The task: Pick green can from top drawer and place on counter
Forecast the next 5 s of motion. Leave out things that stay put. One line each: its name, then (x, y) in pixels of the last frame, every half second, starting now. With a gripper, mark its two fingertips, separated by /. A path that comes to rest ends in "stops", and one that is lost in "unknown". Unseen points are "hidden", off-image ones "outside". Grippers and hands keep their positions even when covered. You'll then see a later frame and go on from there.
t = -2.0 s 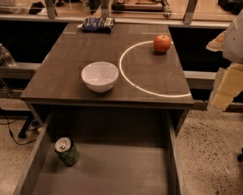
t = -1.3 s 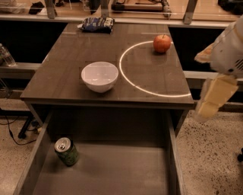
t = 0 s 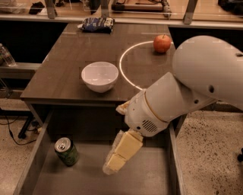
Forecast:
green soda can: (67, 152) (67, 152) (67, 152) (67, 152) (67, 152) (67, 152) (67, 152) (66, 152) (70, 153) (90, 147) (130, 129)
robot gripper: (107, 171)/(117, 109) (97, 181)/(112, 119) (85, 184)/(103, 126) (72, 185)/(92, 133) (66, 177)/(87, 131) (58, 176)/(84, 129) (49, 176)/(78, 129) (49, 163)/(67, 137) (56, 159)/(71, 139) (75, 151)/(92, 133) (115, 129)/(133, 113)

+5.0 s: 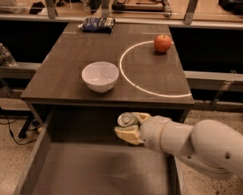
green soda can: (130, 129) (142, 127) (148, 96) (151, 65) (150, 47) (151, 49) (155, 51) (155, 56) (155, 61) (155, 63) (156, 64)
robot gripper: (115, 129)/(133, 113) (127, 126)/(144, 110) (131, 97)/(150, 78) (134, 67)/(155, 45) (133, 51)/(155, 26) (135, 50)/(156, 29) (140, 48)/(160, 34) (142, 52)/(161, 39) (144, 56)/(161, 48) (144, 59)/(165, 50) (142, 64)/(175, 48)

